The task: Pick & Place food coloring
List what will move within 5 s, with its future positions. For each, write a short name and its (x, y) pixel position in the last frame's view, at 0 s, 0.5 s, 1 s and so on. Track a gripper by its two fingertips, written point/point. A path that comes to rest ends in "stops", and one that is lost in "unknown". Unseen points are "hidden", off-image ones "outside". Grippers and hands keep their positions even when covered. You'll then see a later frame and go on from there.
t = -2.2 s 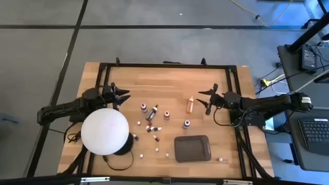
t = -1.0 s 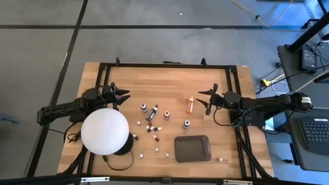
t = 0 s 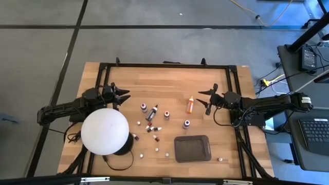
robot's right gripper: (196, 98)/(198, 92) (196, 98)/(198, 92) (196, 98)/(198, 92) (196, 98)/(198, 92) (195, 99)/(197, 93) (192, 107)/(191, 100) (186, 120)/(184, 113) (185, 127)/(184, 120) (186, 127)/(185, 120) stops

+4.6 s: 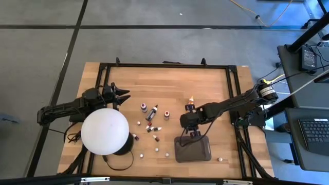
blue food coloring bottle: (186, 124) hidden hidden hidden hidden hidden hidden hidden hidden hidden (205, 136)
robot's right gripper: (186, 125)/(186, 121) (187, 125)/(187, 121) (189, 135)/(189, 131) (200, 142)/(201, 138) (203, 140)/(204, 136) (204, 140)/(204, 135) (204, 139)/(204, 134) (204, 139)/(205, 133) (204, 140)/(205, 131) (202, 136)/(203, 127) (205, 128)/(207, 118)

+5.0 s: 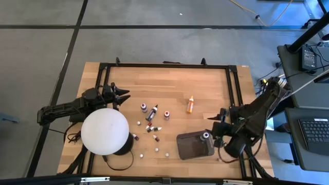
purple food coloring bottle: (144, 108) (144, 108) (144, 108) (144, 108) (144, 108) (144, 108) (144, 108) (149, 105) (160, 104) (172, 111) (178, 128)
robot's left gripper: (130, 92)/(131, 96) (130, 92)/(131, 97) (130, 91)/(131, 96) (137, 92)/(138, 99) (145, 100)/(145, 108) (146, 104)/(146, 111) (146, 104)/(146, 109) (149, 101)/(149, 105) (160, 97)/(160, 101) (179, 111)/(177, 114) (188, 133)/(185, 137)
robot's right gripper: (205, 128)/(207, 118) (207, 122)/(209, 112) (207, 120)/(209, 110) (205, 113)/(208, 103) stops

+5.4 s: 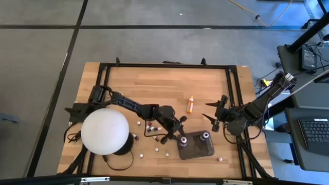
robot's left gripper: (187, 140)/(184, 143) (187, 137)/(184, 141) (187, 138)/(184, 142) (186, 138)/(184, 142) (186, 138)/(183, 143) (186, 138)/(183, 143) (187, 138)/(182, 145) (187, 138)/(182, 145) (184, 135)/(179, 142) (178, 114)/(174, 122) (174, 107)/(171, 114)
robot's right gripper: (202, 114)/(205, 105) (201, 115)/(204, 106) (201, 115)/(204, 105) (201, 115)/(204, 105) (201, 116)/(204, 107) (202, 123)/(202, 113) (205, 135)/(204, 125) (209, 139)/(207, 129) (210, 137)/(209, 127) (217, 153)/(219, 144) (216, 160)/(219, 152)

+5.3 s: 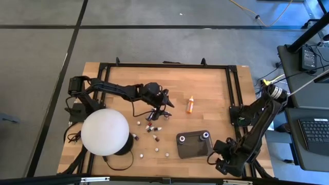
robot's right gripper: (216, 162)/(219, 154) (219, 163)/(223, 156) (220, 161)/(222, 157) (219, 161)/(221, 157) (219, 161)/(220, 159) (224, 160)/(225, 158) (220, 150)/(221, 148) (207, 148)/(207, 146) (208, 150)/(208, 148) stops

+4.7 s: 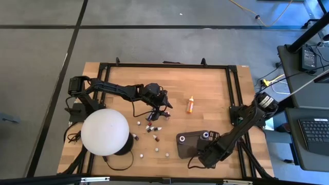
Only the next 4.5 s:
red food coloring bottle: (167, 116) (167, 116) (167, 116) (167, 116) (167, 116) (167, 115) (167, 115) (171, 114) (180, 119) (186, 131)
robot's left gripper: (173, 109)/(170, 116) (173, 109)/(170, 116) (173, 109)/(170, 116) (172, 108)/(170, 116) (170, 110)/(167, 118) (171, 109)/(169, 117) (170, 111)/(169, 116) (172, 111)/(170, 115) (183, 120)/(180, 124) (189, 131)/(186, 134)
robot's right gripper: (207, 151)/(207, 149) (207, 153)/(207, 150) (207, 153)/(208, 149) (208, 134)/(209, 130) (205, 125)/(206, 121) stops

